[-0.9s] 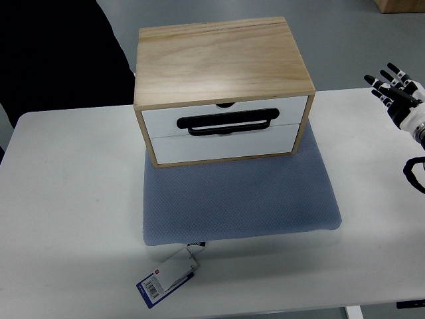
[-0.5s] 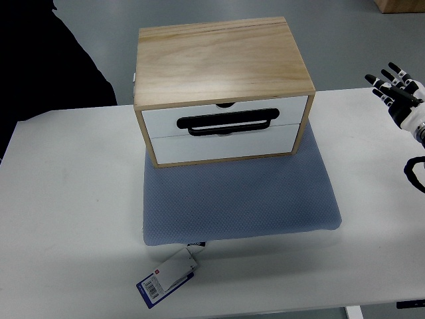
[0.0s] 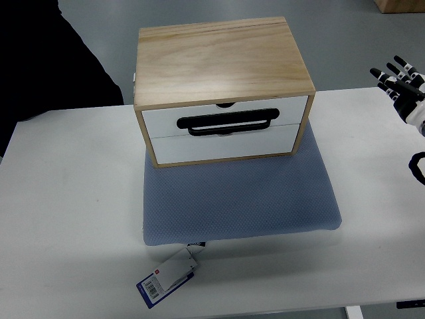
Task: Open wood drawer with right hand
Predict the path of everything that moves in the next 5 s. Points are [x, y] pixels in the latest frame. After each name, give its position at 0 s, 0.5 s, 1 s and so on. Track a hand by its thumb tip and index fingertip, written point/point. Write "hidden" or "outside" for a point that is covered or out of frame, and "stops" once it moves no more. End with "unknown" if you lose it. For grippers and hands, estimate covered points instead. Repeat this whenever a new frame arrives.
right robot hand: [371, 70]/[395, 57] [374, 68]/[398, 54] outside outside outside outside [247, 102]/[201, 59] [217, 141]/[171, 104] [224, 153]/[186, 122] [233, 154]/[200, 120] [238, 157]/[206, 123]

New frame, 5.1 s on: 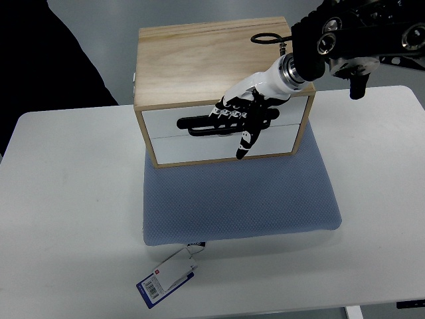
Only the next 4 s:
white-front wooden drawer with black handle: [226, 118] [227, 122] [228, 131] stops
right robot hand: [239, 158]/[207, 123] [243, 165]/[211, 130] [249, 179]/[211, 150] [253, 183]/[212, 155] [255, 175]/[212, 146] [257, 127]/[211, 89] [267, 81]/[223, 39] [324, 47]/[312, 19] [373, 19]/[387, 2]

